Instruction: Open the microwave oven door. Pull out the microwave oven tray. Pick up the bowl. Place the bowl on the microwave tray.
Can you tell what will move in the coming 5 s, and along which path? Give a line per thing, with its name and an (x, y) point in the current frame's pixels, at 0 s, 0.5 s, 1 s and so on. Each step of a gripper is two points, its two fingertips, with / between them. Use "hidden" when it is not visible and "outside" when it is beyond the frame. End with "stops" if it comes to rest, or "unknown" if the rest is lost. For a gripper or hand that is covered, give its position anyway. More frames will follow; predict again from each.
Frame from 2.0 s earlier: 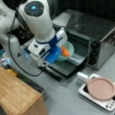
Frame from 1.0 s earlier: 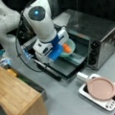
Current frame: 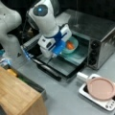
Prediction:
gripper: (60, 50)/(61, 50) (60, 51)/(60, 51) (60, 52)/(61, 52) (56, 54)/(64, 47) (51, 50)/(60, 40) (51, 52)/(60, 41) (55, 62)/(64, 51) (56, 67)/(64, 55) (57, 73)/(65, 60) (59, 76)/(66, 63) (61, 80)/(67, 67)

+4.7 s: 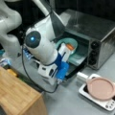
glass oven door: (60, 64) (60, 64) (60, 64) (60, 64) (60, 62) (60, 60) (59, 58) (61, 54) (64, 50) (67, 47) (69, 46)
metal oven tray: (68, 54) (68, 54) (68, 54) (68, 54) (68, 54) (68, 54) (68, 54) (70, 51) (72, 49) (73, 48) (73, 47)
gripper: (60, 78)/(67, 65) (61, 81)/(67, 67) (62, 80)/(68, 67) (63, 79)/(69, 66) (65, 76)/(71, 63) (67, 72)/(73, 60) (69, 68)/(76, 56) (70, 61)/(78, 49) (71, 55)/(80, 43) (76, 46)/(85, 33) (77, 42)/(87, 30)

